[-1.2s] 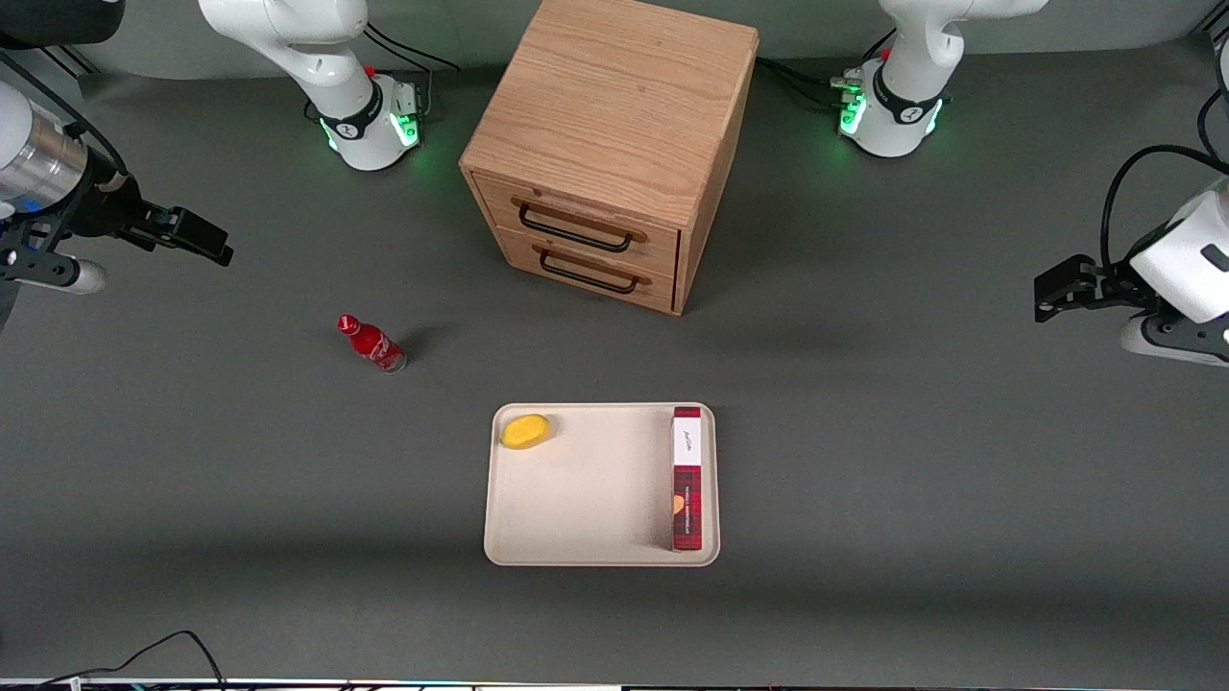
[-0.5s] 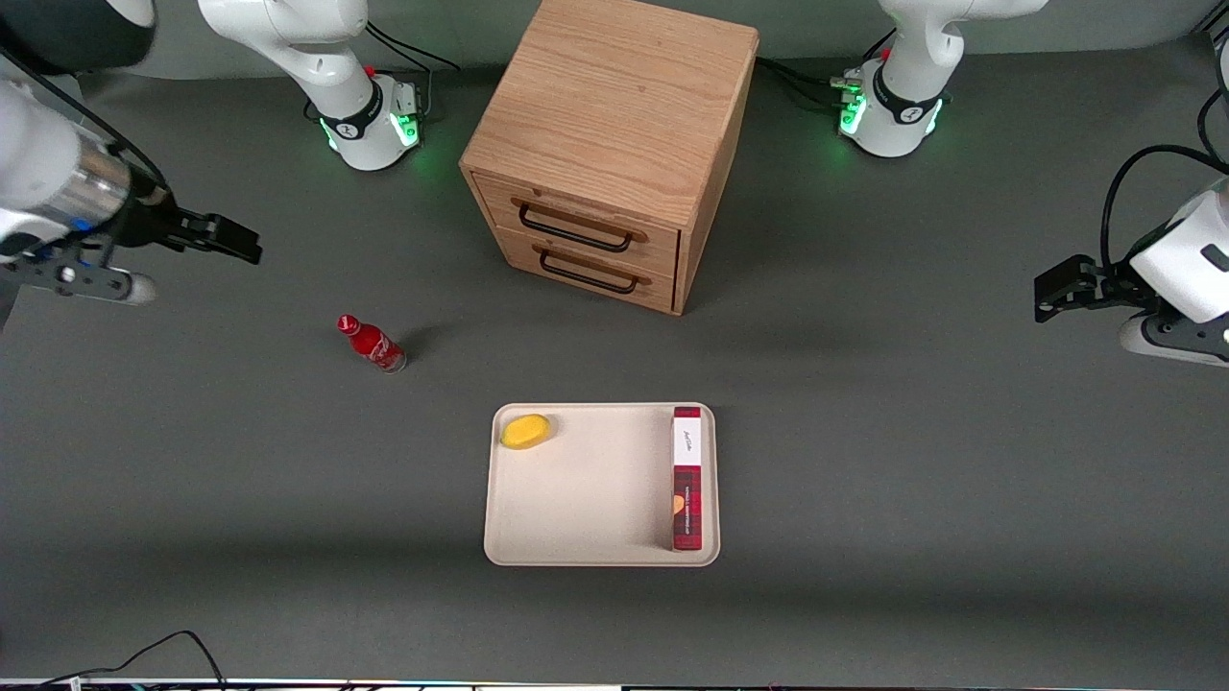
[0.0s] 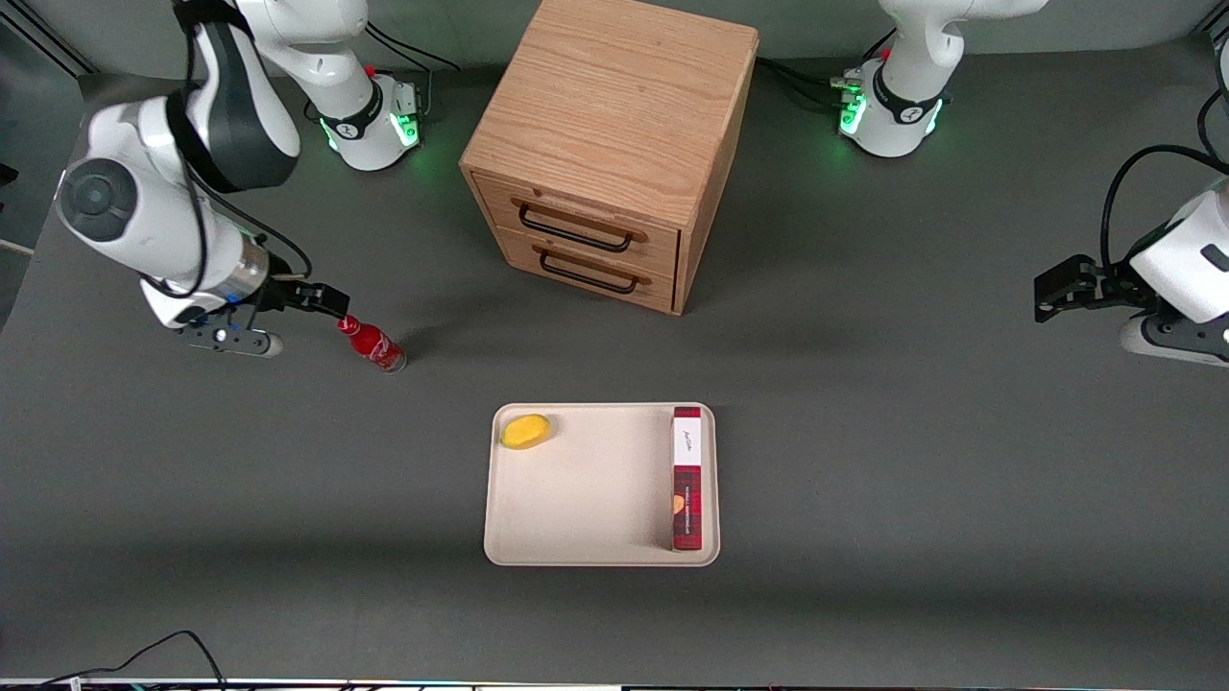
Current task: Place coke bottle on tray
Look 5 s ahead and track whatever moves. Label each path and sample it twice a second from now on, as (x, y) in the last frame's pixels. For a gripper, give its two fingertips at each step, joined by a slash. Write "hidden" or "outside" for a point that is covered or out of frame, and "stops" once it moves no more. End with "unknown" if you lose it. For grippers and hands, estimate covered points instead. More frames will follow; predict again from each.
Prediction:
red coke bottle: (373, 344) (373, 344) (373, 344) (373, 344) (374, 344) (359, 337) (312, 319) (347, 365) (454, 457) (503, 499) (509, 513)
gripper: (287, 305)/(344, 313) (298, 307)/(352, 315) (310, 311)/(362, 319) (323, 320)/(372, 328) (349, 330)/(374, 334) (351, 328)/(371, 330) (256, 283)/(282, 284) (310, 341)/(337, 345) (439, 454)/(460, 465) (480, 479)/(498, 491) (488, 494)/(506, 506)

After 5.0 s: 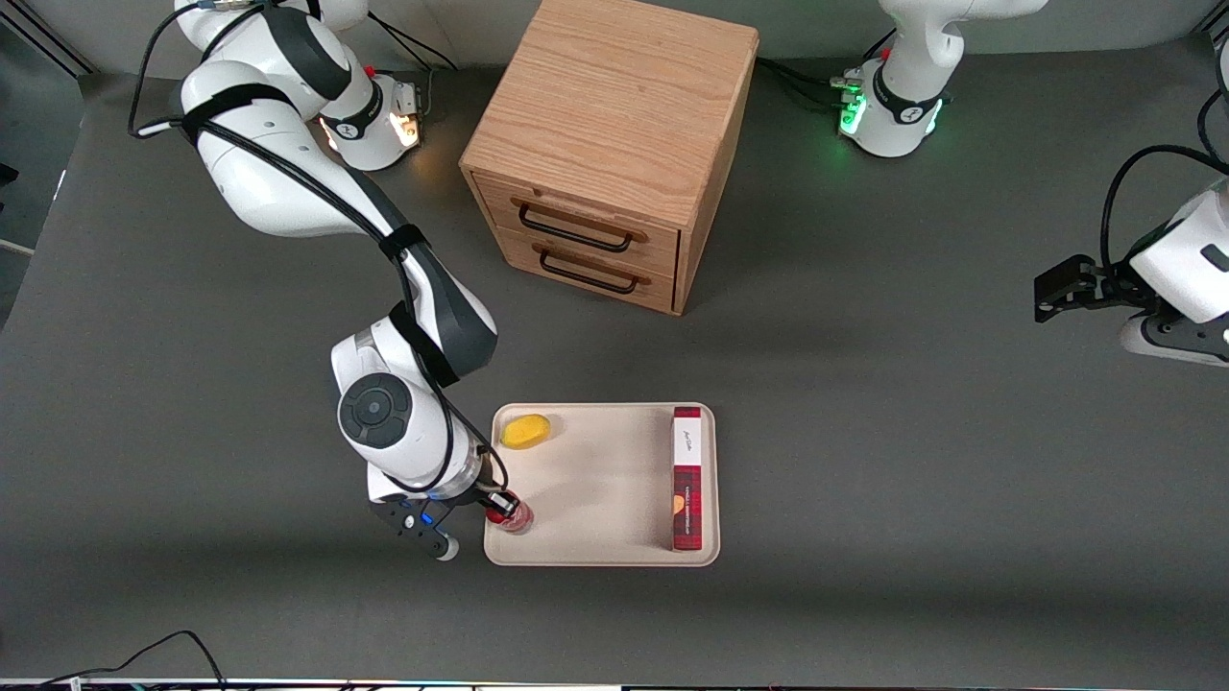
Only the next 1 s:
gripper: (488, 494)/(506, 506) (437, 464)/(488, 495) (213, 297)/(294, 310)

